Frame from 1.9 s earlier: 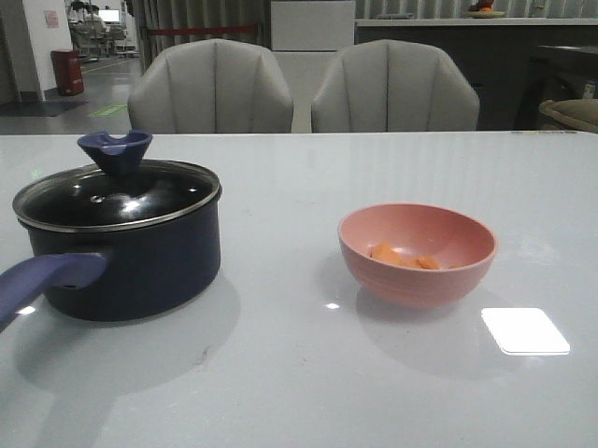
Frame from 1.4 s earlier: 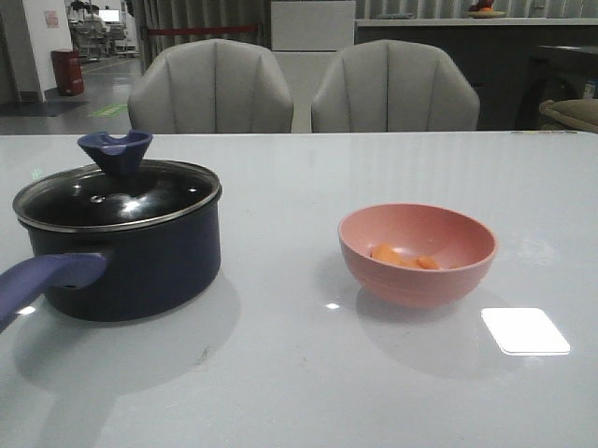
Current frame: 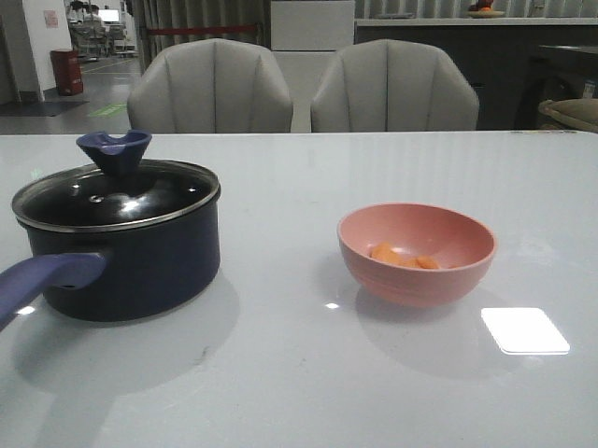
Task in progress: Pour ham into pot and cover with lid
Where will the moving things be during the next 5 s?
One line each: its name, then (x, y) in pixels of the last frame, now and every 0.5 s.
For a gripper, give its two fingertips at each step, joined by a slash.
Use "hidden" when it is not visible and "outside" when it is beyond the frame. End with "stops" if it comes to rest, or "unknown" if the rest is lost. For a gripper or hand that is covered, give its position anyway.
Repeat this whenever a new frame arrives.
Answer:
glass lid with blue knob: (117, 189) (117, 189) (117, 189) (117, 189) (117, 190) (115, 178) (104, 133) hidden hidden hidden hidden
left gripper: outside outside (21, 78)/(117, 76) (69, 126)/(160, 130) (81, 155)/(171, 158) (80, 156)/(162, 159) (64, 108)/(149, 113) outside outside outside outside

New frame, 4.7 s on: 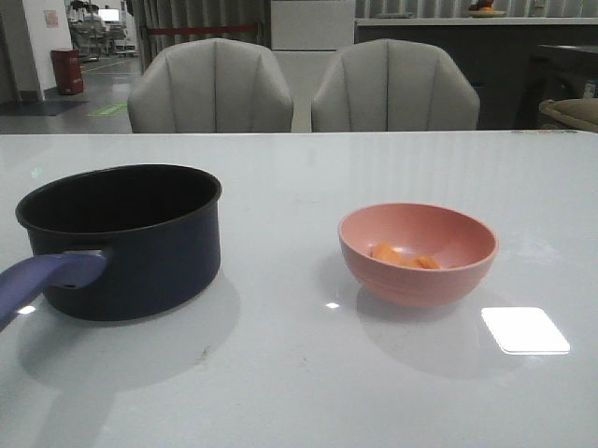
pink bowl: (418, 254) (418, 254) (418, 254) (418, 254) (418, 254) (418, 254) (418, 254) (418, 254) (403, 216) (223, 104) (132, 57)
orange ham slices: (405, 261) (405, 261) (405, 261) (405, 261) (405, 261) (405, 261) (405, 261) (405, 261) (391, 226) (219, 123) (137, 102)
right gripper: outside outside outside outside outside outside outside (468, 242)/(509, 244) (446, 217)/(471, 217) (275, 107)/(299, 105) (144, 46)/(161, 51)

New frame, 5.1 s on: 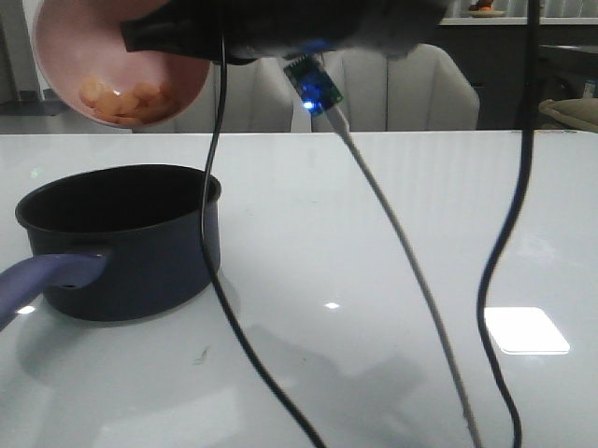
pink bowl: (121, 51) (113, 91) (126, 94) (168, 47) (338, 126) (387, 241) (391, 263) stops
right gripper: (125, 37)/(140, 45) (133, 118)/(151, 125) (164, 133)/(184, 138) (225, 53)/(248, 55) (386, 123)/(411, 120) (432, 234)/(458, 228) (471, 181)/(500, 175) (514, 94)/(548, 87) (555, 9)/(593, 2) outside outside

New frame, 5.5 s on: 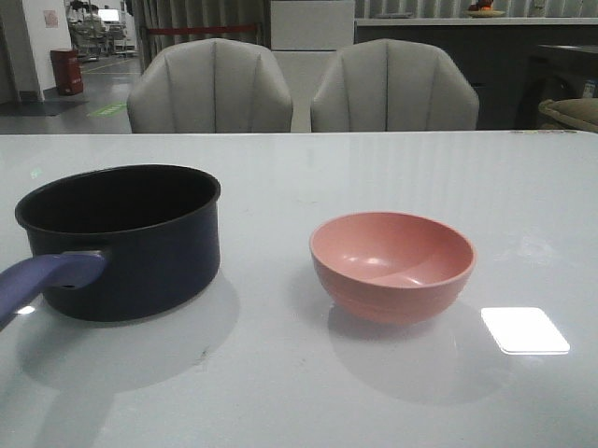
glass lid with blue knob: hidden hidden hidden hidden hidden hidden hidden (7, 118) (62, 152) (101, 176) (103, 179)
left gripper: outside outside outside outside outside outside outside (0, 95)/(11, 93) (38, 127)/(85, 127) (67, 151)/(137, 153) (72, 154)/(140, 157)

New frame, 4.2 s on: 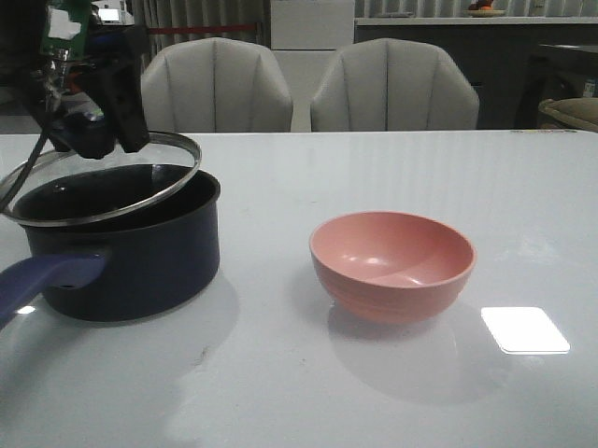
glass lid with blue knob: (99, 175) (102, 178) (104, 181) (107, 184) stops
left gripper: (64, 149)/(135, 150) (69, 152)/(138, 155) (74, 155)/(142, 159) (76, 157)/(146, 162) (60, 125)/(142, 131) (24, 20)/(110, 21) outside outside outside outside outside

